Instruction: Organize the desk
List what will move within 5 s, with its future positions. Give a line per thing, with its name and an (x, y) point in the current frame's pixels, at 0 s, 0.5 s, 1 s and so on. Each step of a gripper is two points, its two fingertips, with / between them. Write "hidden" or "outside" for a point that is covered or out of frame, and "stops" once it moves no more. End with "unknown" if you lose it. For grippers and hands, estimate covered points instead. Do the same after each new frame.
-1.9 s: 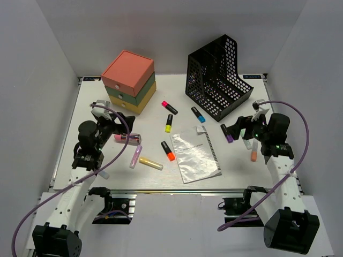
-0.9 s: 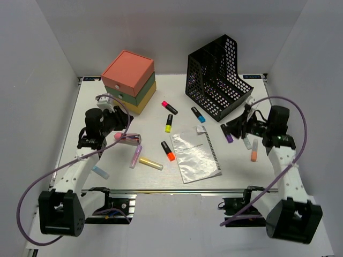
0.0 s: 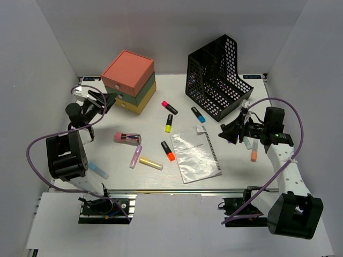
red drawer: (128, 76) (128, 76) (128, 76) (128, 76) (128, 77) (125, 81) (122, 85) (120, 87) stops
robot's left gripper: (115, 99)/(116, 94) (114, 94)/(115, 89) (113, 91)/(114, 87) (116, 89)/(118, 85) (117, 88)/(117, 85) (116, 88)/(117, 86) (113, 95)/(114, 93) (108, 103)/(111, 96) (102, 111)/(107, 101) (106, 130)/(110, 122) (120, 143)/(124, 131)

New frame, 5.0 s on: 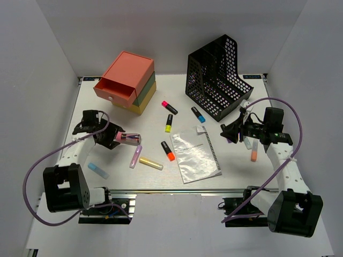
pink-capped tube of pens: (128, 138) (128, 138) (128, 138) (128, 137) (126, 126) (121, 98) (117, 88) (115, 88) (115, 92) stops
robot's left gripper: (119, 143)/(124, 131) (124, 142)/(128, 130) (127, 142)/(131, 133) (128, 142)/(131, 134) (125, 131)/(128, 122) (120, 99)/(122, 90) (118, 90)/(120, 81) (114, 91)/(116, 82) (113, 87)/(116, 75) (115, 83)/(115, 83) (115, 108)/(115, 108)

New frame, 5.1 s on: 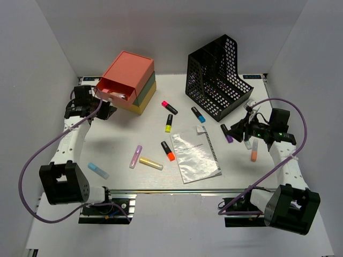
red drawer: (120, 89) (120, 89) (122, 86) (126, 81) (128, 77) stops
pink-capped tube of pens: (115, 94) (115, 94) (117, 91) (120, 87) hidden hidden hidden hidden hidden hidden hidden
robot's left gripper: (116, 109)/(116, 109) (117, 106)/(117, 106) (118, 107)/(120, 101) (119, 105)/(122, 95) (121, 105)/(125, 93) (122, 104)/(126, 92) (120, 104)/(120, 104) (121, 108)/(122, 102) (122, 103)/(122, 100) (121, 101)/(121, 98) (121, 101)/(121, 97)

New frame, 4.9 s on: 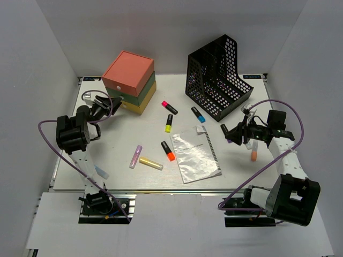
green drawer: (130, 88) (130, 88) (130, 88) (129, 89) (128, 91) (127, 94) (125, 97) stops
robot's left gripper: (121, 102)/(121, 98) (121, 100)/(120, 96) (121, 98)/(121, 94) (122, 99)/(122, 96) (122, 98)/(122, 97) (120, 102)/(120, 100) (118, 109)/(118, 106) (116, 115)/(117, 110) (110, 112)/(110, 112) (111, 125)/(116, 124) (108, 130)/(118, 128)
robot's right gripper: (225, 136)/(229, 132) (225, 136)/(229, 132) (225, 136)/(229, 132) (225, 136)/(229, 132) (225, 136)/(229, 132) (225, 136)/(229, 132) (225, 136)/(229, 132) (225, 136)/(229, 132) (218, 137)/(218, 137) (198, 133)/(201, 126) (225, 123)/(233, 119)

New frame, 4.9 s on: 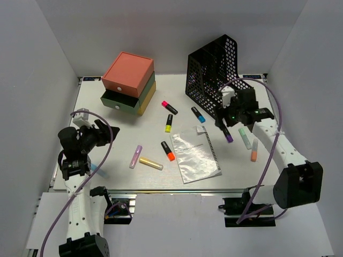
pastel green highlighter: (245, 139) (245, 139) (245, 139) (245, 139) (245, 137) (184, 106) (138, 99) (119, 96) (120, 92) (123, 92) (124, 99)
robot's left gripper: (108, 130)/(118, 128) (108, 130)/(118, 128) (107, 130)/(118, 128) (107, 130)/(117, 128) (107, 130)/(117, 128) (106, 130)/(117, 128) (102, 130)/(115, 128) stops
robot's right gripper: (216, 124)/(227, 117) (240, 131)/(249, 128) (241, 137)/(250, 134) (242, 137)/(249, 135) (243, 137)/(246, 136) (183, 108)/(184, 104) (129, 105)/(130, 101) (115, 94)/(116, 90) (116, 92)/(118, 88) (120, 92)/(122, 89) (121, 98)/(124, 92)

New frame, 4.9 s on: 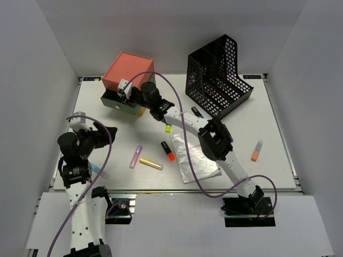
pastel pink highlighter: (136, 157) (136, 157) (136, 157) (136, 157) (136, 157) (136, 157) (136, 157) (136, 157) (134, 133) (127, 116) (120, 100)
robot's left gripper: (102, 131)/(116, 128) (108, 130)/(114, 128) (125, 141)/(130, 139) (132, 153)/(143, 151) (132, 151)/(142, 150) (134, 150)/(143, 150) (134, 151)/(141, 151) (136, 150)/(141, 150) (130, 123)/(135, 121) (116, 102)/(120, 99) (110, 96)/(112, 92)
robot's right gripper: (121, 97)/(124, 91) (126, 99)/(126, 99) (177, 133)/(179, 125) (194, 141)/(195, 133) (202, 140)/(203, 131) (204, 140)/(205, 131) (204, 139)/(206, 131) (205, 138)/(207, 130) (206, 137)/(208, 130) (208, 133)/(208, 133) (208, 132)/(208, 132)

